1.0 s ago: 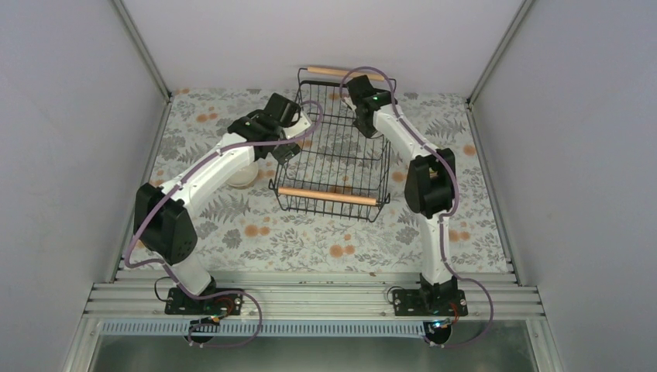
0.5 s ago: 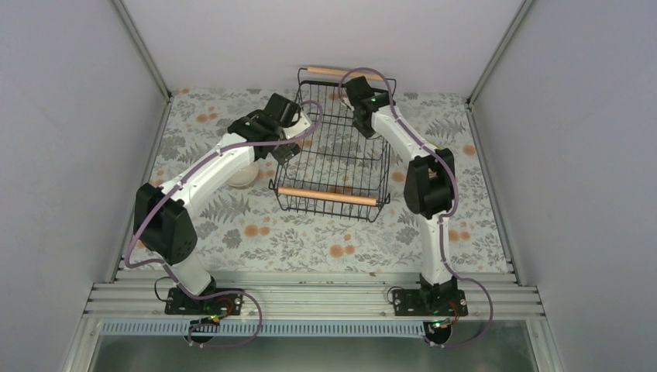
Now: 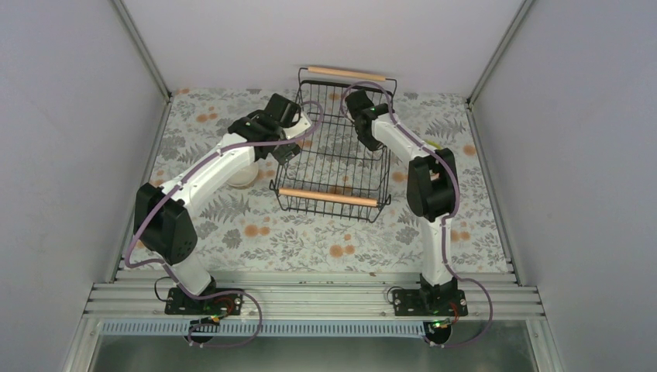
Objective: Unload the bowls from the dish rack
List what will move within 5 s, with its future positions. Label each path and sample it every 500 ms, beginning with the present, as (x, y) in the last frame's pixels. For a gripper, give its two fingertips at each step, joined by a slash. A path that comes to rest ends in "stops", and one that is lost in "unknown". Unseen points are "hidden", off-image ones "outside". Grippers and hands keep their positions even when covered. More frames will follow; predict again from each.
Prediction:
robot's left gripper: (271, 121)/(290, 149) (271, 125)/(290, 152) (271, 126)/(290, 153) (271, 127)/(290, 154) (271, 127)/(290, 154) (271, 128)/(289, 155) (271, 130)/(289, 157) (270, 129)/(288, 156) (269, 129)/(287, 156) (253, 104)/(277, 132) (168, 101)/(204, 122)
robot's right gripper: (383, 136)/(384, 135) (379, 131)/(380, 131) (372, 124)/(373, 124) (361, 118)/(367, 112) (352, 118)/(362, 108) (345, 134)/(352, 126) (351, 127)/(359, 118) (353, 129)/(359, 122) (356, 125)/(357, 124) (331, 101)/(332, 100) (292, 120)/(292, 119)

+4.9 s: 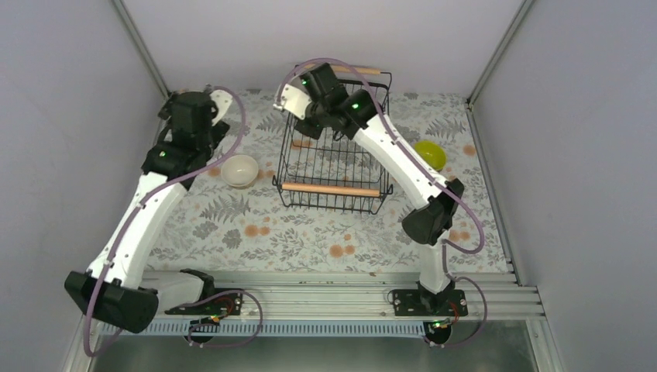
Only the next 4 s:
robot's left gripper: (177, 97)/(212, 119) (112, 144)/(153, 154) (110, 162)/(151, 166) (115, 161)/(155, 165) (120, 161)/(160, 166) (125, 163)/(164, 169) (131, 151)/(170, 156) (200, 95)/(234, 109) (237, 88)/(267, 108)
robot's right gripper: (297, 116)/(298, 115) (253, 155)/(253, 154) (242, 175)/(242, 174) (237, 184)/(237, 183) (240, 185)/(239, 180) (244, 188)/(243, 172) (245, 148)/(253, 111) (326, 119)/(346, 87) (369, 129)/(395, 104)

